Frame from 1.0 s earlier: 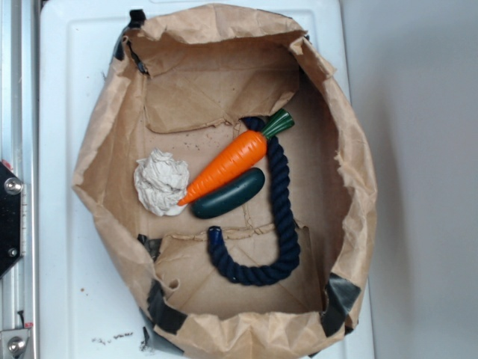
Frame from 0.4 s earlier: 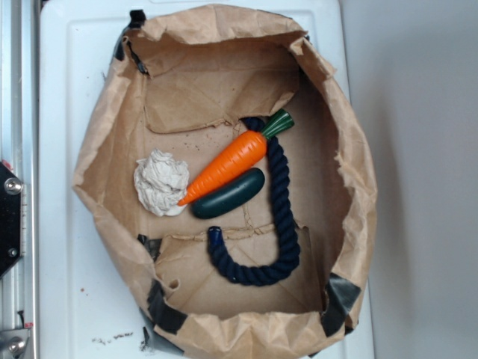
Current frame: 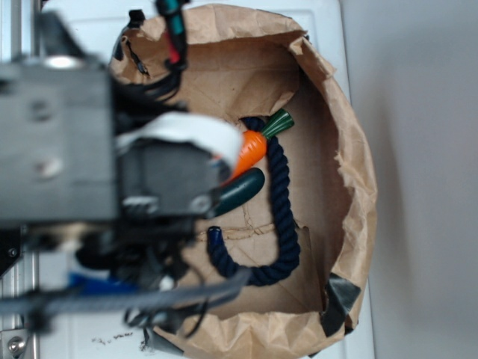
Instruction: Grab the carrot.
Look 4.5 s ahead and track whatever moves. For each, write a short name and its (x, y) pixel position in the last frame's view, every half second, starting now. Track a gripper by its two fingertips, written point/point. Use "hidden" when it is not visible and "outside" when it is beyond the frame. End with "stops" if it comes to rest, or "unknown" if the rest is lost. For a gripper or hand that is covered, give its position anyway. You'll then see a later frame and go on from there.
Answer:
orange toy carrot: (234, 159) (234, 159) (234, 159) (234, 159) (234, 159) (234, 159) (234, 159) (229, 160) (229, 162) (220, 162)
dark green toy cucumber: (229, 194) (229, 194) (229, 194) (229, 194) (229, 194) (229, 194) (229, 194) (209, 203) (206, 207) (197, 211)
black robot gripper: (163, 288)/(155, 209) (207, 224)/(193, 149) (227, 194)/(208, 125) (223, 192)/(204, 125) (237, 188)/(215, 129) (249, 187)/(225, 132) (255, 185)/(232, 136) (250, 187)/(230, 143) (243, 180)/(231, 148) (237, 178)/(224, 147)

